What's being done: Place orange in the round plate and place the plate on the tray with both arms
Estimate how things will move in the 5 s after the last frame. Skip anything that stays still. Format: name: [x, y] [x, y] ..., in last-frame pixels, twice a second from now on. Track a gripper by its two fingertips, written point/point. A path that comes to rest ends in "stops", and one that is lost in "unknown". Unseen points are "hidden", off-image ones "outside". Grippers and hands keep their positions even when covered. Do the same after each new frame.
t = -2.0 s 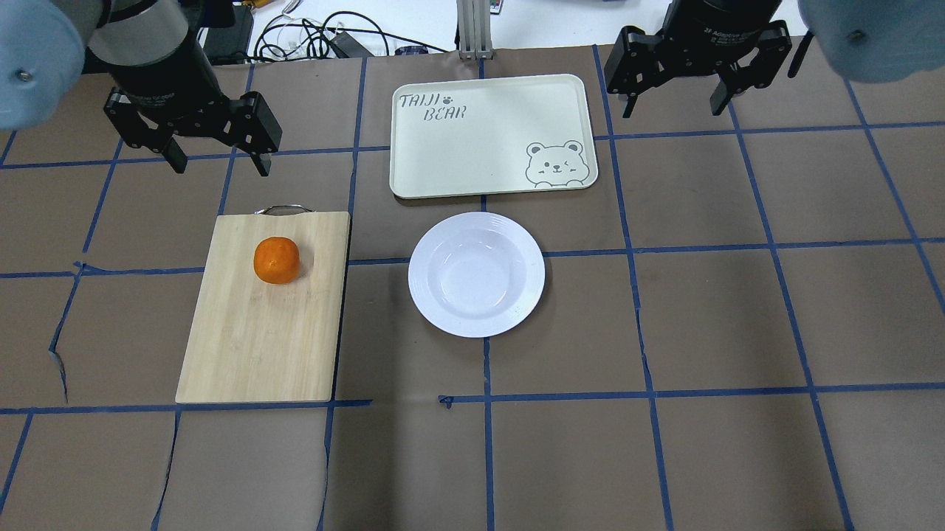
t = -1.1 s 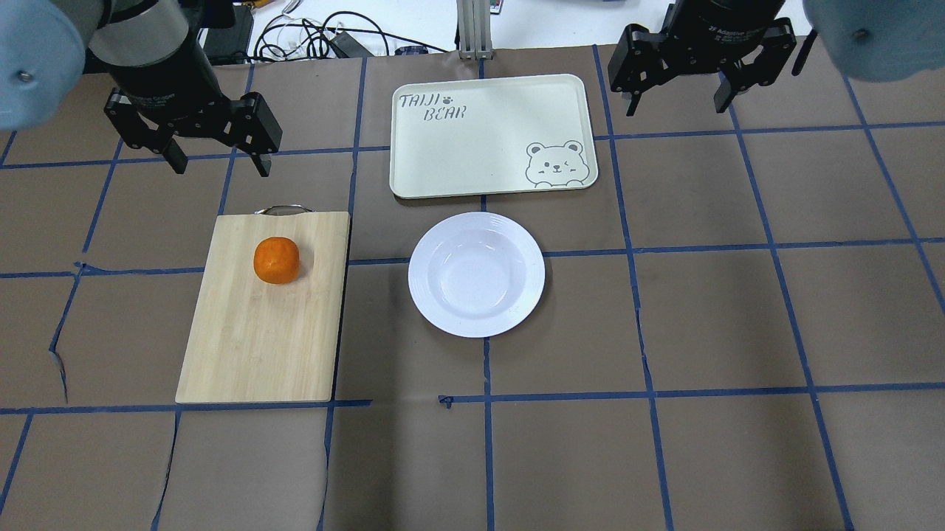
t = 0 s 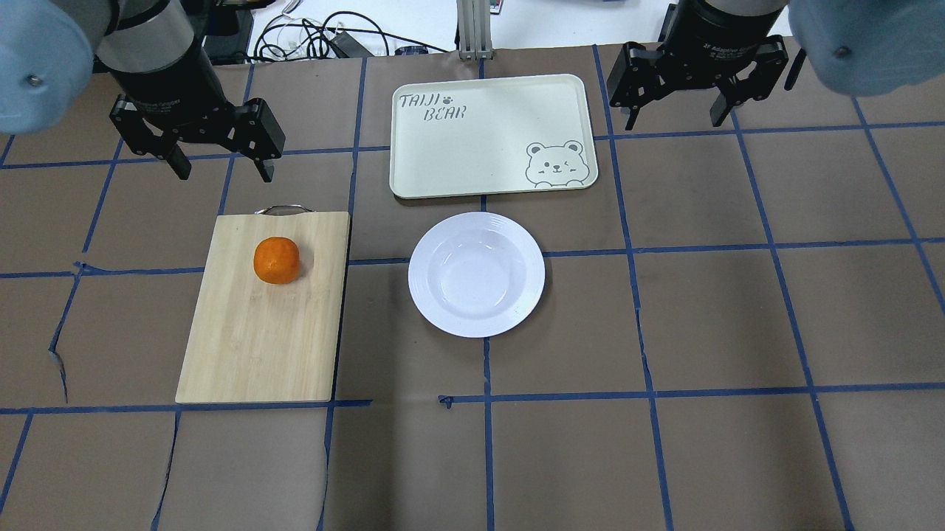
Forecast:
orange: [276, 260] [276, 260] [276, 260] [276, 260] [276, 260] [276, 260] [271, 260] [279, 221] [360, 202] [420, 214] [469, 251]
robot's left gripper: [189, 173]/[265, 175] [191, 179]/[267, 181] [191, 182]/[266, 184] [188, 216]/[256, 214] [220, 248]/[277, 246] [239, 257]/[292, 255] [249, 263]/[297, 261] [259, 229]/[299, 226] [334, 199]/[373, 185] [420, 233]/[459, 217] [449, 255]/[488, 240]
robot's right gripper: [629, 123]/[710, 120] [632, 113]/[713, 110] [631, 109]/[711, 106] [629, 115]/[708, 112] [626, 132]/[704, 129] [625, 132]/[702, 130] [626, 134]/[703, 131] [632, 127]/[710, 125] [647, 123]/[723, 123] [648, 125]/[724, 125] [645, 139]/[720, 139]

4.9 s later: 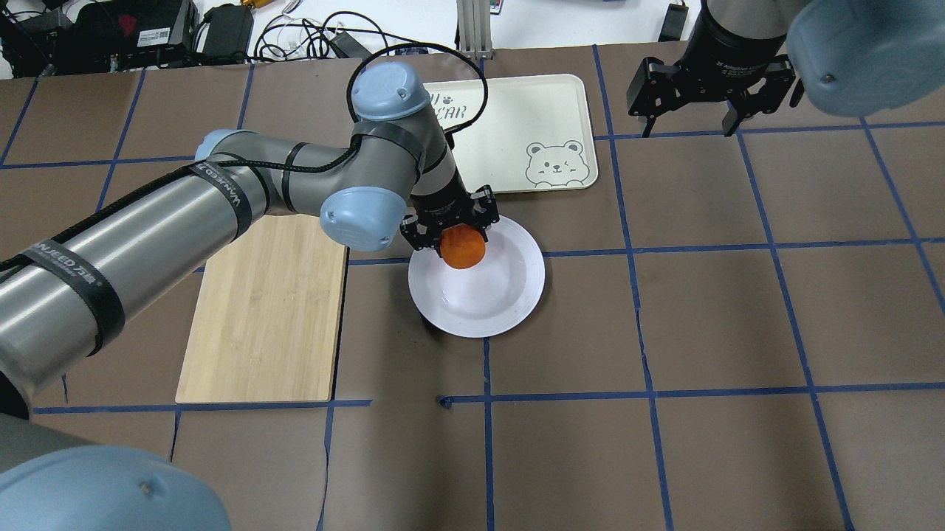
orange: [462, 246] [487, 263] [482, 258] [478, 253] [481, 257] [481, 257] [481, 257] [481, 255] [473, 245] [453, 237] [458, 231]
round white plate: [477, 274] [477, 274] [477, 274] [477, 274] [477, 274] [477, 274] [477, 274] [483, 275] [482, 268] [470, 255] [476, 242]
robot's left gripper: [445, 254]/[484, 240] [448, 245]/[499, 226] [398, 211]/[451, 192] [312, 170]/[368, 154] [250, 169]/[312, 156] [204, 204]/[275, 195] [194, 210]/[267, 206] [208, 201]/[280, 194] stops
robot's right gripper: [646, 132]/[721, 132] [637, 158]/[708, 159] [615, 179]/[681, 181] [555, 209]/[609, 221] [524, 246]/[573, 257] [515, 274]/[563, 285] [507, 278]/[553, 291] [513, 281]/[542, 289] [517, 271]/[524, 274] [504, 261]/[506, 262] [510, 244]/[510, 244]

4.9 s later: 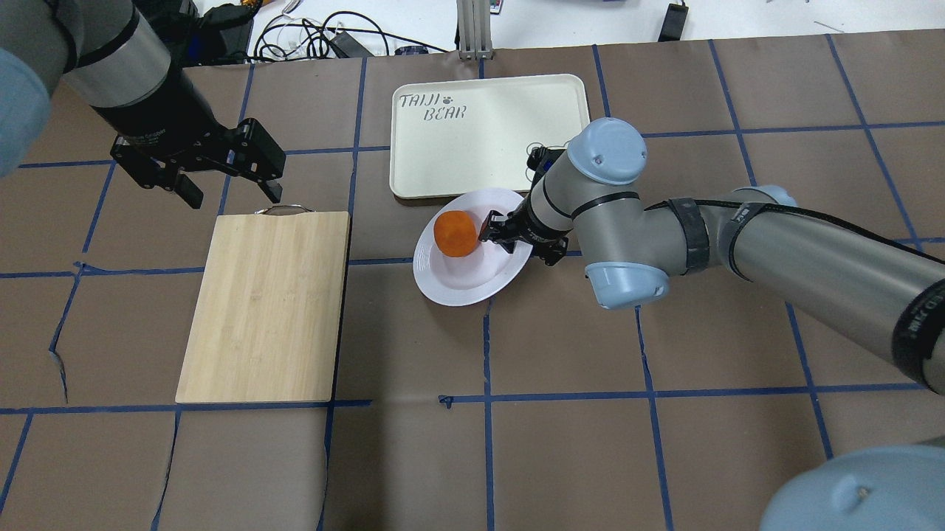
orange: [456, 233] [464, 225] [470, 220] [471, 218] [475, 215] [477, 220] [477, 225] [476, 228] [476, 229] [474, 222] [463, 180]
round white plate: [474, 246] [481, 233] [486, 222] [489, 216] [495, 213] [499, 221] [501, 228] [502, 233] [502, 235] [501, 229] [490, 187]
robot's right gripper: [508, 252]/[508, 252] [516, 221]/[516, 221] [512, 206]/[512, 206] [510, 201]/[510, 201] [515, 204]/[515, 204] [522, 212]/[522, 212] [533, 232]/[534, 232] [535, 232]/[546, 238] [542, 241]/[546, 243] [542, 232]/[546, 235] [529, 209]/[533, 212]

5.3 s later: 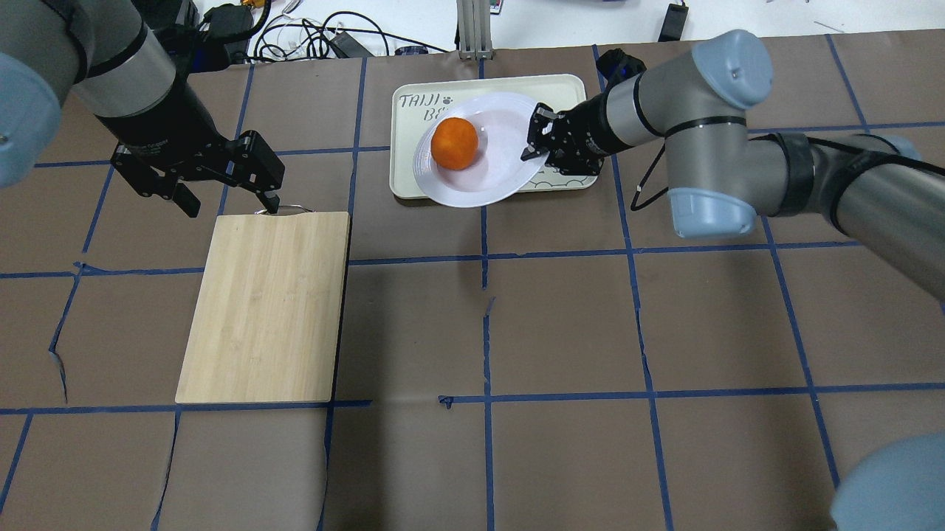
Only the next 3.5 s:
orange: [455, 143] [462, 111] [479, 111] [490, 130] [515, 134] [539, 137] stops
round white plate: [481, 149] [488, 117] [502, 117] [513, 137] stops
robot's right gripper: [525, 158]/[529, 161] [530, 103]/[534, 107] [545, 130]/[548, 133] [544, 129]/[557, 141] [573, 98]/[618, 122] [638, 107]/[703, 112] [658, 140]/[738, 141] [658, 153]/[740, 155]

